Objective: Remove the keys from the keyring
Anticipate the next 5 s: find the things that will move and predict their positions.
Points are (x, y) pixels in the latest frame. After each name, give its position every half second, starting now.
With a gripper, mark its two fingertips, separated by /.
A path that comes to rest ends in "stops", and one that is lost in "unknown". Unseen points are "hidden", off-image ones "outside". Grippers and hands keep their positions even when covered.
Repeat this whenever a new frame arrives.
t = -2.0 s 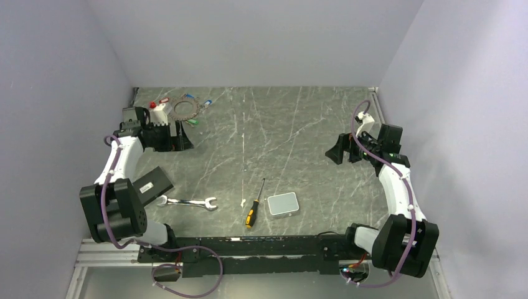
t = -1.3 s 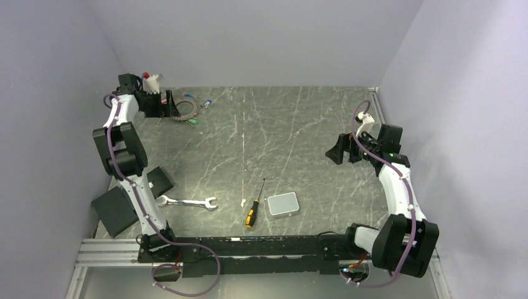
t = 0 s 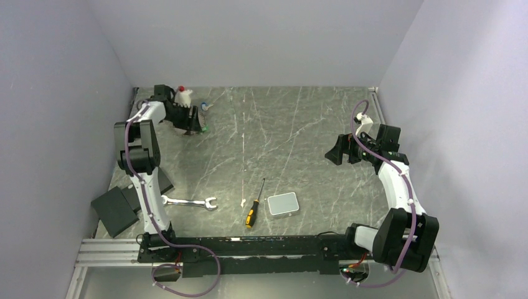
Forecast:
large metal keyring with colored tags: (188, 121) (204, 142) (211, 151) (211, 152) (213, 154) (226, 158) (242, 165) (249, 173) stops
small silver key: hidden (194, 164) (194, 164) (195, 165) (201, 168) (215, 172) (231, 176) (236, 184) stops
robot's left gripper: (193, 129)/(202, 131) (211, 148)/(222, 154) (209, 153)/(217, 166) (209, 154)/(215, 166) (220, 162)/(222, 165) (234, 160)/(236, 162) (248, 166)/(249, 168) (252, 174)/(252, 176) stops
robot's right gripper: (326, 155)/(343, 150) (326, 154)/(343, 150) (326, 154)/(342, 149) (325, 153)/(342, 147) (312, 158)/(327, 145) (288, 157)/(294, 137) (269, 170)/(268, 150) (262, 173)/(259, 160) (262, 179)/(258, 165) stops

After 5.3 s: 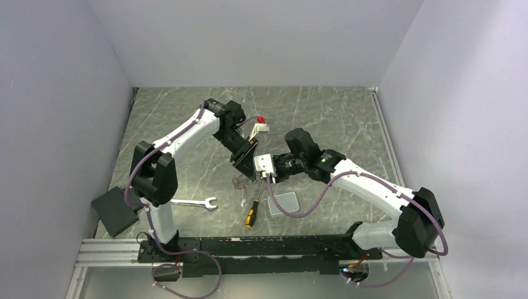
large metal keyring with colored tags: (251, 174) (256, 163) (261, 152) (262, 145) (259, 143) (258, 143) (259, 142) (259, 141) (259, 142) (260, 150) (259, 157)
small silver key: (238, 183) (242, 169) (246, 155) (247, 143) (244, 137) (244, 137) (247, 138) (248, 137) (248, 138) (244, 142) (242, 144)
robot's left gripper: (255, 177)/(255, 179) (254, 173)/(255, 177) (225, 136)/(231, 144) (235, 144)/(240, 153) (242, 140)/(247, 149) (246, 139)/(249, 145) (249, 139)/(252, 143) (251, 136)/(253, 138) (252, 137)/(252, 137) (246, 143)/(246, 143) (243, 145)/(243, 145)
robot's right gripper: (260, 179)/(258, 170) (261, 177)/(261, 176) (267, 159)/(267, 158) (267, 141)/(267, 140) (264, 142)/(264, 141) (262, 143)/(263, 142) (262, 141)/(262, 140) (262, 140)/(263, 140) (262, 142)/(263, 141) (267, 149)/(268, 149) (267, 155)/(268, 153)

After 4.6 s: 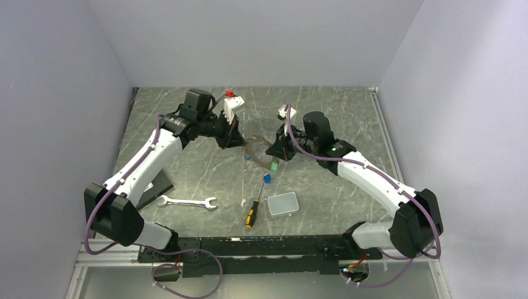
large metal keyring with colored tags: (261, 151) (259, 158) (257, 159) (255, 161) (258, 164) (248, 169) (257, 169) (253, 170) stops
small silver key: (243, 143) (242, 144) (244, 147) (246, 149) (248, 151) stops
robot's left gripper: (246, 144)/(246, 144) (244, 145)/(244, 145) (244, 145)/(244, 145) (248, 151)/(248, 151) (250, 152)/(250, 152) (251, 154)/(251, 154) stops
robot's right gripper: (267, 150)/(268, 150) (266, 156)/(268, 153) (264, 165)/(268, 153) (263, 163)/(264, 149) (261, 162)/(261, 151) (257, 157)/(257, 148) (256, 159)/(255, 153) (255, 155)/(255, 154) (255, 159)/(254, 153) (254, 162)/(253, 154) (253, 159)/(253, 159)

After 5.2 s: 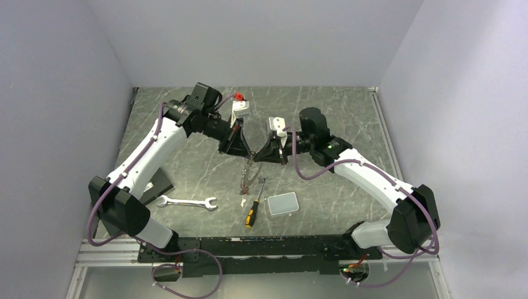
large metal keyring with colored tags: (252, 170) (251, 172) (253, 174) (250, 176) (252, 177) (256, 178) (261, 175) (275, 163) (286, 167) (284, 164) (281, 164)
small silver key: (248, 154) (243, 158) (242, 161) (242, 163) (244, 164) (243, 166) (240, 162) (235, 153) (223, 155) (220, 165) (220, 167)
robot's left gripper: (252, 156)/(252, 156) (245, 157)/(245, 157) (244, 159)/(244, 159) (244, 161)/(244, 161) (247, 162)/(247, 162) (246, 163)/(246, 163) (243, 160)/(243, 160) (239, 150)/(239, 150) (225, 153)/(225, 153) (221, 165)/(221, 165) (226, 156)/(235, 162)
robot's right gripper: (253, 159)/(253, 159) (254, 160)/(254, 159) (254, 162)/(254, 161) (255, 163)/(255, 162) (255, 164)/(254, 164) (256, 166)/(256, 166) (260, 166)/(260, 166) (279, 150)/(279, 149) (292, 153)/(292, 153) (291, 152)/(291, 152) (290, 148)/(290, 148)

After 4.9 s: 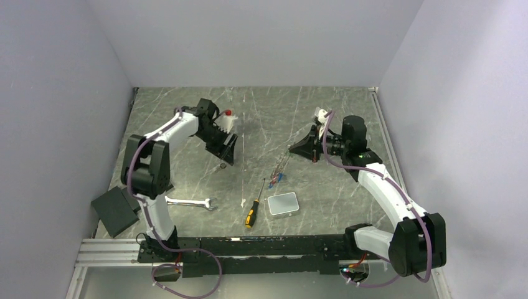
large metal keyring with colored tags: (280, 165) (283, 155) (285, 148) (278, 149) (278, 149) (274, 154) (276, 159) (275, 158) (280, 142) (292, 111) (292, 108)
robot's left gripper: (224, 158)/(234, 164) (253, 151)/(257, 163) (265, 151)/(272, 163) (272, 144)/(280, 154) (272, 152)/(272, 152) (265, 157)/(265, 157) (263, 164)/(263, 164) (260, 160)/(260, 160) (246, 114)/(257, 127) (255, 119)/(265, 132) (274, 121)/(278, 146)
robot's right gripper: (290, 149)/(290, 149) (289, 138)/(289, 138) (287, 133)/(287, 133) (283, 134)/(283, 134) (281, 140)/(285, 135) (283, 151)/(288, 130) (285, 163)/(286, 142) (279, 156)/(279, 155) (290, 135)/(291, 135) (300, 107)/(300, 108) (299, 107)/(299, 108)

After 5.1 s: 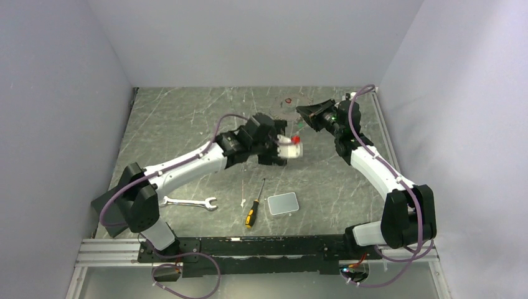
large metal keyring with colored tags: (291, 108) (287, 112) (286, 128) (289, 140) (288, 140) (282, 140) (269, 143) (267, 145) (265, 133) (268, 129) (274, 132)
robot's left gripper: (275, 127)/(276, 152) (281, 122)/(280, 130) (269, 125)/(269, 125) (253, 132)/(254, 136) (243, 130)/(251, 134) (250, 143)/(258, 139) (255, 146)/(261, 141) (261, 149)/(262, 149) (258, 137)/(258, 137) (261, 132)/(261, 131) (264, 137)/(264, 137)
robot's right gripper: (298, 108)/(298, 109) (292, 108)/(292, 109) (292, 106)/(297, 118) (307, 123)/(315, 127) (297, 132)/(308, 134) (293, 136)/(302, 136) (278, 141)/(286, 140) (276, 145)/(283, 144) (296, 128)/(305, 129) (283, 131)/(285, 137) (282, 129)/(282, 129)

